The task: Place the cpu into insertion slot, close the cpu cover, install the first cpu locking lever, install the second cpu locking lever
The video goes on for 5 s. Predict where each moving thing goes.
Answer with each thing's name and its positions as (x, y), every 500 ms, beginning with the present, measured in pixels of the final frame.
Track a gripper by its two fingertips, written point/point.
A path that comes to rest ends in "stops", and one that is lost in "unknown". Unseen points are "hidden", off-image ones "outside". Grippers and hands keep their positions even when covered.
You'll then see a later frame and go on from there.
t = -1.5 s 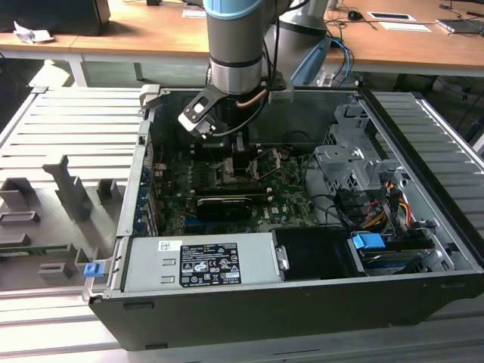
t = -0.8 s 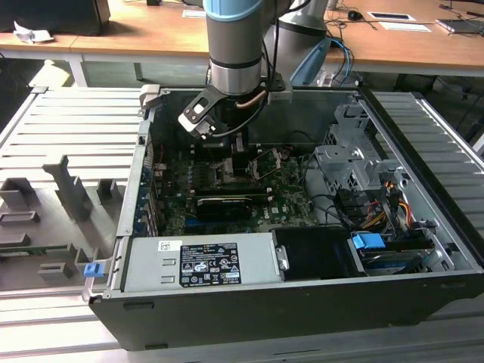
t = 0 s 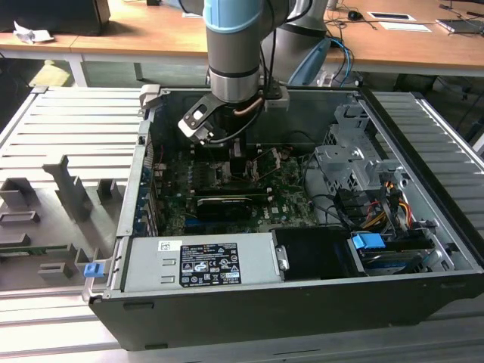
gripper: (237, 181)/(236, 165) (236, 182)/(235, 167) (237, 183)/(236, 167) (237, 183)/(236, 168) (237, 183)/(236, 168) (237, 184)/(236, 167) (237, 184)/(236, 166) (237, 181)/(236, 166) (237, 176)/(237, 169) (237, 172)/(237, 172) (237, 171)/(237, 171)

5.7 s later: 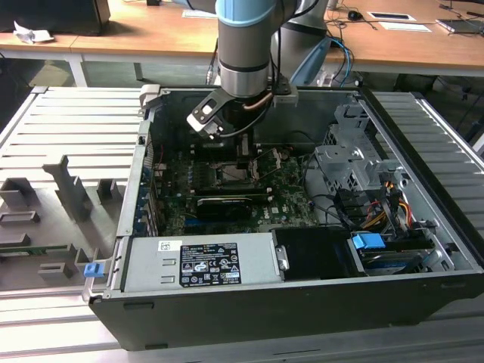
gripper: (243, 170)/(243, 170) (243, 170)/(243, 169) (244, 168)/(243, 168) (244, 166)/(244, 166) (244, 165)/(244, 165) (244, 165)/(244, 165) (244, 164)/(244, 164) (244, 162)/(244, 162) (245, 157)/(245, 157) (245, 154)/(245, 154) (245, 152)/(245, 152)

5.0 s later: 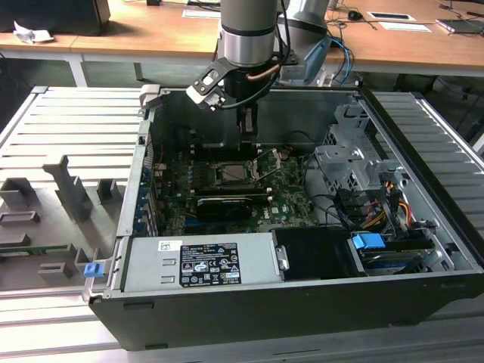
gripper: (245, 152)/(245, 152) (245, 150)/(245, 150) (245, 149)/(245, 149) (246, 148)/(246, 148) (246, 147)/(246, 147) (248, 147)/(248, 146) (254, 146)/(254, 146) (257, 146)/(257, 146) (259, 146)/(259, 145) stops

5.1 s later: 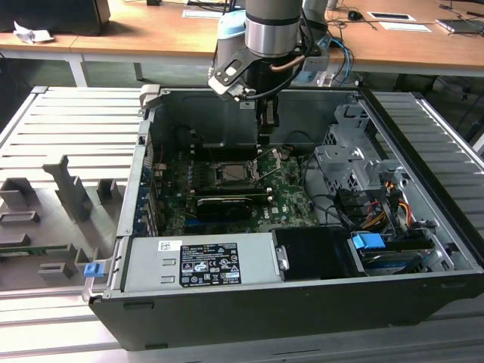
gripper: (262, 146)/(262, 145) (264, 145)/(264, 145) (266, 145)/(265, 145) (267, 145)/(267, 145) (270, 145)/(270, 145) (274, 145)/(274, 145) (278, 145)/(278, 145) (278, 147)/(278, 147) (280, 151)/(280, 151) (284, 155)/(284, 155) (287, 156)/(287, 156)

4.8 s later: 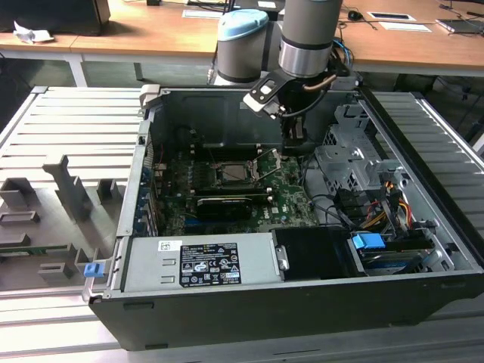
gripper: (286, 156)/(286, 156) (288, 157)/(288, 157) (288, 159)/(288, 159) (282, 160)/(282, 159) (280, 160)/(280, 159) (279, 160)/(279, 159) stops

